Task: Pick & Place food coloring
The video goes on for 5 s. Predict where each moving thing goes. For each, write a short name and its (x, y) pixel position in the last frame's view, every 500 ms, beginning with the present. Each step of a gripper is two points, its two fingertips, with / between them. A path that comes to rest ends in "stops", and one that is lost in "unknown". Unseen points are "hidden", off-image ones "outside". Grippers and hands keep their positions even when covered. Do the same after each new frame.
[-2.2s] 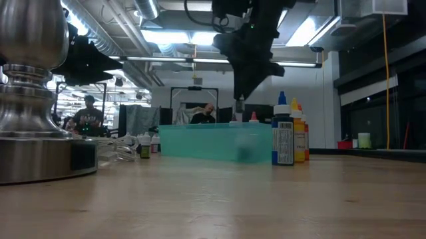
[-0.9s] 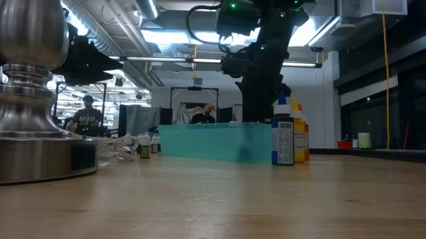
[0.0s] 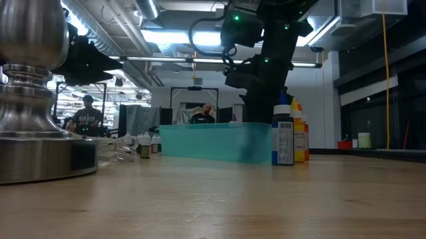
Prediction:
robot's right gripper: (250, 137)/(253, 138) (251, 138)/(257, 139) (256, 135)/(262, 136) (245, 111)/(250, 113) (239, 58)/(243, 65) (279, 69)/(285, 76) (297, 106)/(303, 109) (298, 110)/(304, 112) (296, 110)/(301, 113) (299, 124)/(304, 125) (295, 122)/(299, 123)

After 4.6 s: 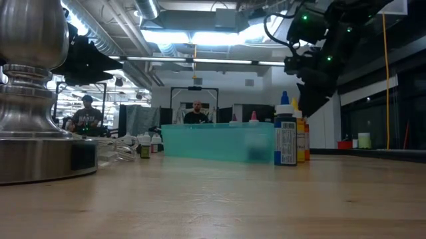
orange food coloring bottle: (302, 135) (302, 135) (297, 126) (288, 112) (279, 98) (253, 99) (221, 111) (209, 124) (207, 133) stops
robot's right gripper: (296, 122)/(301, 123) (296, 124)/(300, 125) (298, 126)/(300, 126) (317, 108)/(319, 109) (286, 84)/(288, 85) (246, 83)/(250, 84) (214, 94)/(218, 95) (205, 111)/(209, 112) (202, 117)/(207, 118) (203, 122)/(207, 123) (205, 118)/(212, 120)

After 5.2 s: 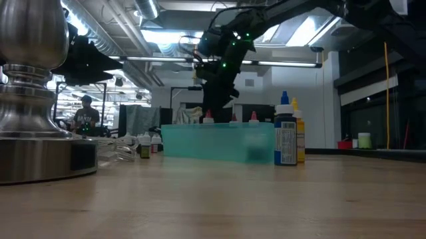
yellow food coloring bottle: (296, 133) (296, 133) (296, 133) (296, 133) (296, 133) (296, 133) (296, 133) (296, 133) (298, 125) (287, 112) (252, 113)
robot's right gripper: (204, 110)/(212, 113) (208, 76)/(217, 83) (268, 72)/(275, 80) (299, 81)/(306, 89) (298, 99)/(304, 104) (288, 116)/(295, 119) (286, 117)/(292, 121) (288, 119)/(291, 120) (295, 115)/(298, 116) (287, 83)/(289, 86) (245, 80)/(248, 82)

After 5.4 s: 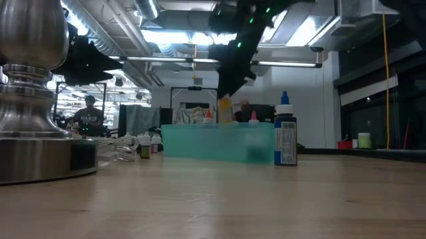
yellow food coloring bottle: (225, 113) (220, 133) stops
robot's right gripper: (220, 100)/(224, 102) (215, 122)/(220, 122) (215, 122)/(223, 123) (217, 83)/(226, 89) (239, 60)/(249, 70) (251, 53)/(261, 62) (271, 82)/(283, 87) (276, 98)/(288, 104) (277, 116)/(287, 120) (283, 116)/(288, 119) (291, 111)/(292, 112)

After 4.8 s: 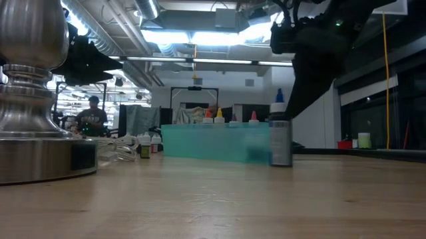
blue food coloring bottle: (280, 131) (277, 131) (274, 131) (271, 131) (271, 131) (273, 130) (279, 113) (257, 88) (236, 110) (234, 128) (236, 133)
robot's right gripper: (289, 117)/(291, 119) (295, 108)/(295, 108) (313, 81)/(298, 89) (284, 95)/(268, 100) (270, 110)/(257, 114) (269, 114)/(261, 117) (285, 96)/(280, 99) (247, 63)/(248, 66) (231, 97)/(234, 99) (229, 122)/(234, 123) (229, 113)/(236, 115)

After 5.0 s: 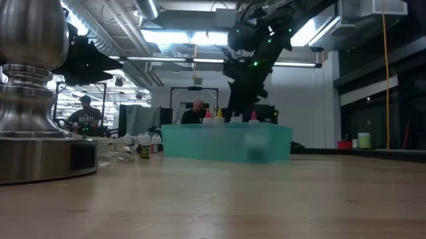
pink food coloring bottle: (254, 135) (254, 135) (254, 135) (254, 135) (254, 135) (254, 135) (254, 135) (263, 125) (264, 113) (258, 117) (255, 129)
robot's right gripper: (229, 113)/(236, 115) (238, 94)/(250, 101) (246, 101)/(258, 104) (249, 125)/(260, 126) (245, 125)/(256, 126) (248, 131)/(256, 132) (249, 131)/(254, 132) (261, 117)/(265, 118) (266, 91)/(270, 93) (253, 109)/(256, 110) (246, 125)/(250, 125)

